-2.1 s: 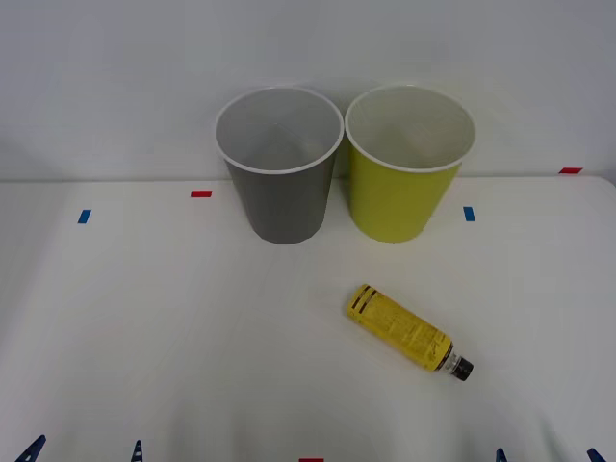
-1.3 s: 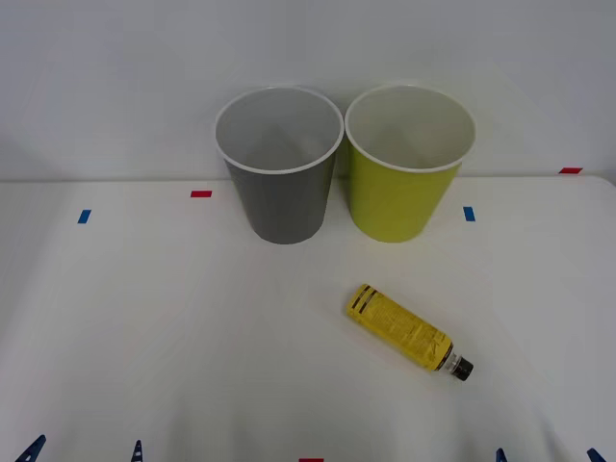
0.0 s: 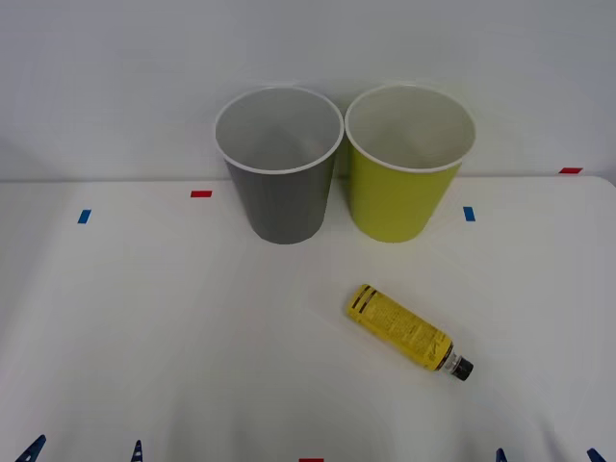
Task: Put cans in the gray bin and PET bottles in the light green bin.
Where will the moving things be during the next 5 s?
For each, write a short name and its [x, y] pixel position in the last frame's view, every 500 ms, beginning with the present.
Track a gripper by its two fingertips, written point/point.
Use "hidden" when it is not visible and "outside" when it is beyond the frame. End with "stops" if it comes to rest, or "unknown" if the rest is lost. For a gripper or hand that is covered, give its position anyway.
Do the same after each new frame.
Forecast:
robot's right gripper: [506, 453]/[589, 451] [506, 453]/[589, 451] [498, 445]/[580, 444] [486, 408]/[565, 403] [475, 363]/[549, 351] [464, 343]/[535, 331] [453, 320]/[525, 316] [417, 298]/[483, 274] [392, 317]/[446, 281] [373, 318]/[423, 282] [360, 322]/[408, 286]

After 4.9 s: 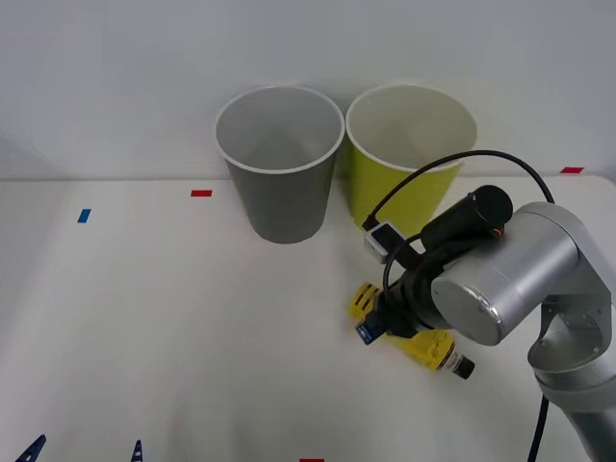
robot's right gripper: [364, 322]/[412, 285] [366, 319]/[413, 283] [371, 318]/[418, 282] [357, 322]/[403, 284] [359, 315]/[404, 280] [355, 316]/[400, 283] [353, 325]/[397, 291] [350, 324]/[393, 290] [362, 315]/[384, 298] [370, 311]/[378, 304] [368, 309]/[377, 303]

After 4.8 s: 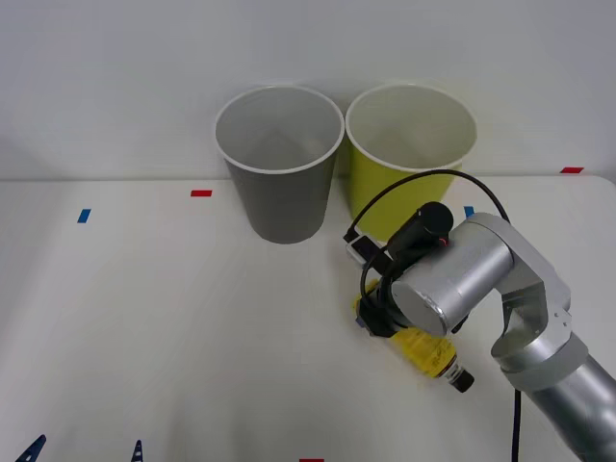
yellow PET bottle with black cap: [411, 335] [398, 314] [386, 293] [376, 266] [373, 221] [370, 168] [378, 123] [406, 96] [442, 77] [470, 53] [493, 26]
robot's right gripper: [370, 311]/[378, 305] [356, 296]/[365, 290] [344, 255]/[355, 250] [341, 223]/[352, 219] [339, 175]/[353, 171] [337, 108]/[352, 106] [344, 56]/[360, 56] [383, 24]/[398, 26] outside outside outside

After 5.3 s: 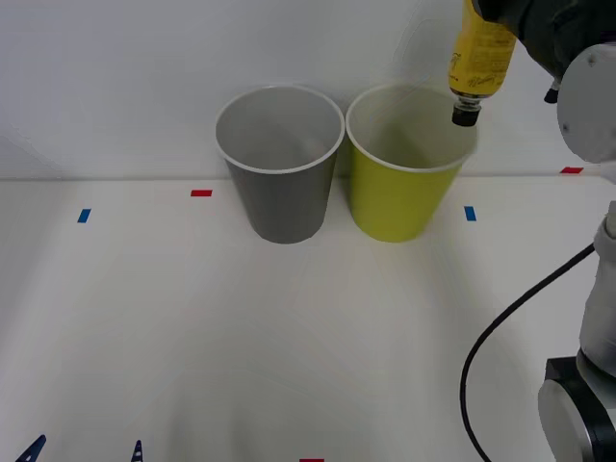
yellow PET bottle with black cap: [489, 19] [465, 21] [452, 20] [444, 24] [436, 28] [425, 49] [393, 155] [396, 175] stops
robot's right gripper: outside outside outside outside outside outside outside outside outside [469, 54]/[558, 53] [483, 112]/[569, 115]

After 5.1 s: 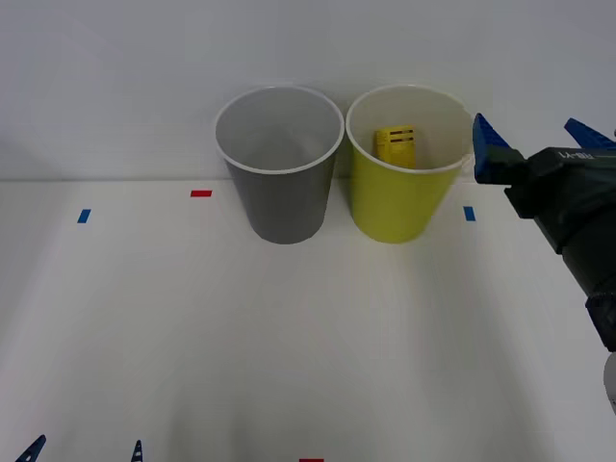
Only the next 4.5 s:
robot's right gripper: [483, 118]/[567, 123] [485, 152]/[570, 148] [473, 220]/[549, 208] [479, 276]/[555, 265] [476, 334]/[550, 314] [473, 397]/[549, 374] [452, 442]/[525, 420] [451, 449]/[523, 428] stops

